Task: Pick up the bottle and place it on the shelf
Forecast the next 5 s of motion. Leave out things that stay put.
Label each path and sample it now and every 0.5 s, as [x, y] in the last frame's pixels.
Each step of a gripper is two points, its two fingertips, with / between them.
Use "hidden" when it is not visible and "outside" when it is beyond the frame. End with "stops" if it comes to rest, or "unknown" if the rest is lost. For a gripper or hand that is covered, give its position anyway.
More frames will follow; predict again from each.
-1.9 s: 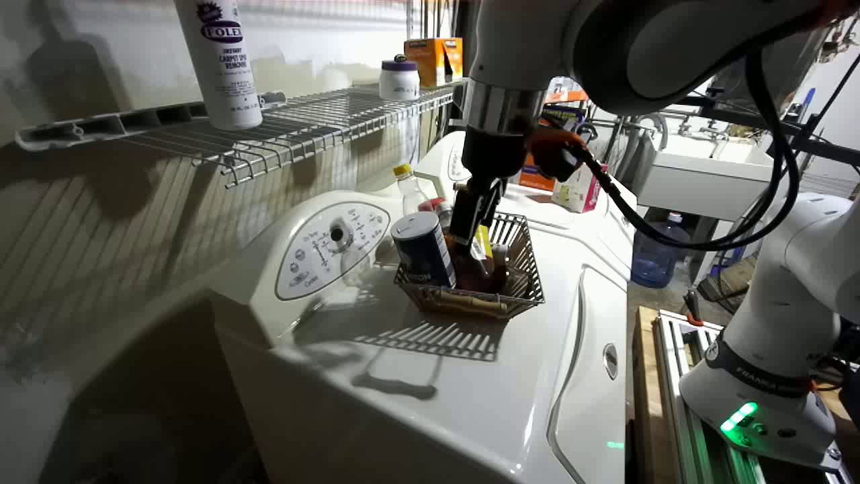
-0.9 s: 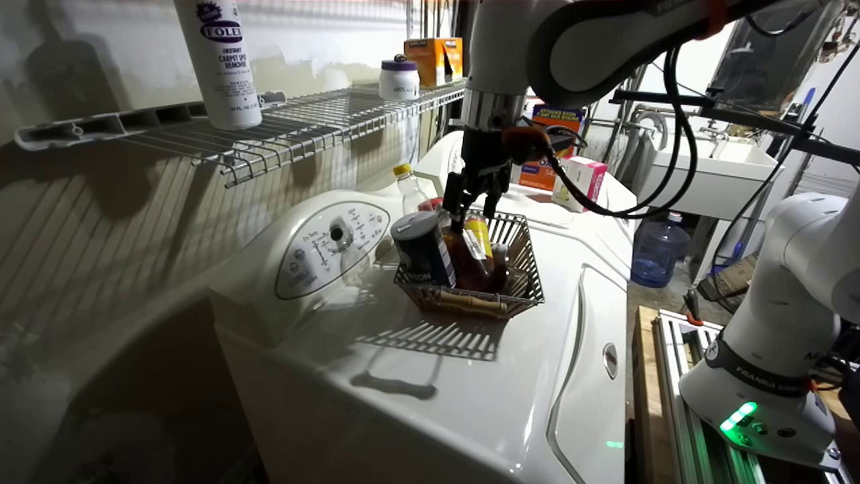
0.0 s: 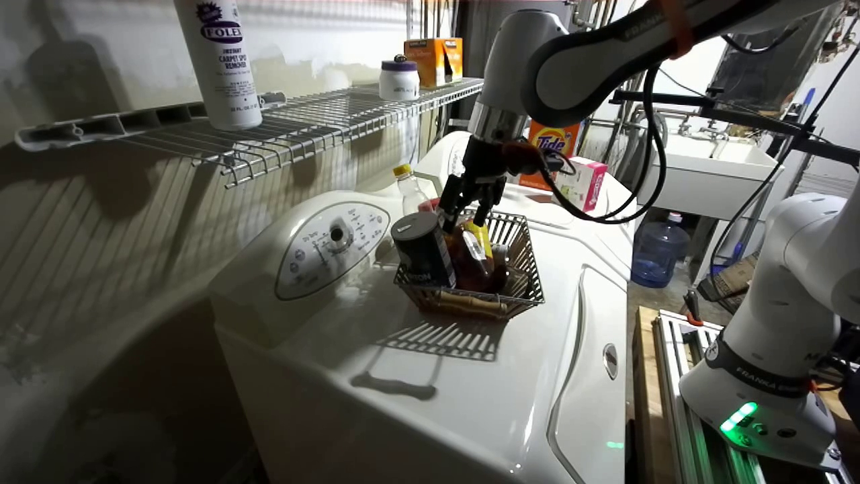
clear bottle of amber liquid: [464, 254] [464, 254] [464, 254] [464, 254] [462, 254] [462, 253] [460, 233] [458, 210] [451, 168] [436, 118] [408, 71]
gripper: [477, 225]/[449, 232] [476, 226]/[450, 233] [471, 224]/[446, 230] [468, 226]/[443, 230] [462, 231]/[447, 234] [461, 231]/[448, 234] [457, 214]/[445, 217] [461, 186]/[449, 188] [457, 149]/[446, 148] [445, 97]/[434, 96] [418, 43]/[406, 44]

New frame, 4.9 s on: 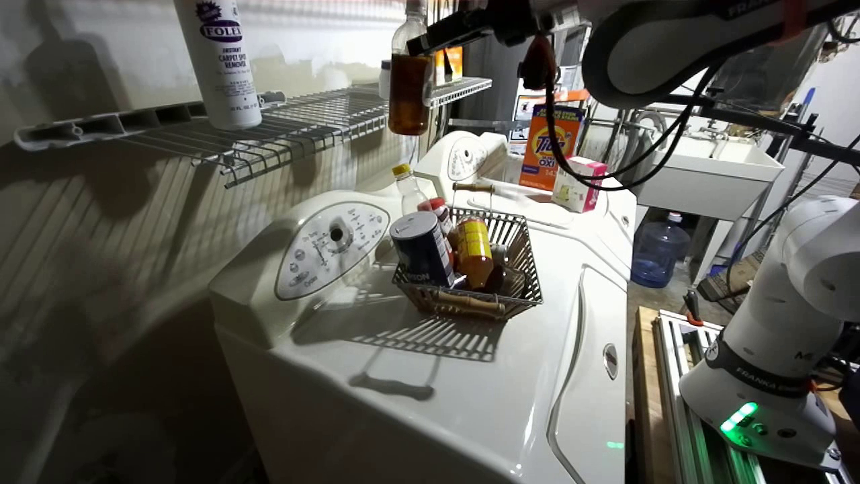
clear bottle of amber liquid: [411, 75] [388, 45] [363, 42] [350, 44] [336, 53] [321, 61] [312, 66] stops
gripper: [422, 49]/[410, 49] [399, 17]/[384, 19] [374, 16]/[358, 18] [360, 20]/[343, 22] [343, 31]/[326, 33] [330, 37]/[312, 40] [321, 42]/[300, 45] [326, 22]/[290, 26] [333, 30]/[298, 34] [335, 34]/[300, 37] [341, 38]/[306, 42]

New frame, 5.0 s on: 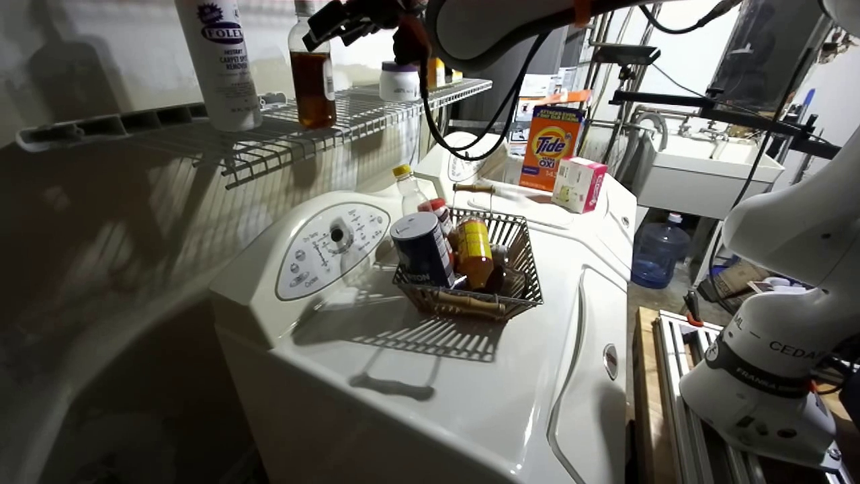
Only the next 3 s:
gripper: [341, 38]/[306, 42] [356, 56]/[324, 62] [368, 64]/[338, 70] [381, 68]/[354, 73] [398, 61]/[377, 60] [438, 57]/[425, 57] [459, 63]/[449, 65]

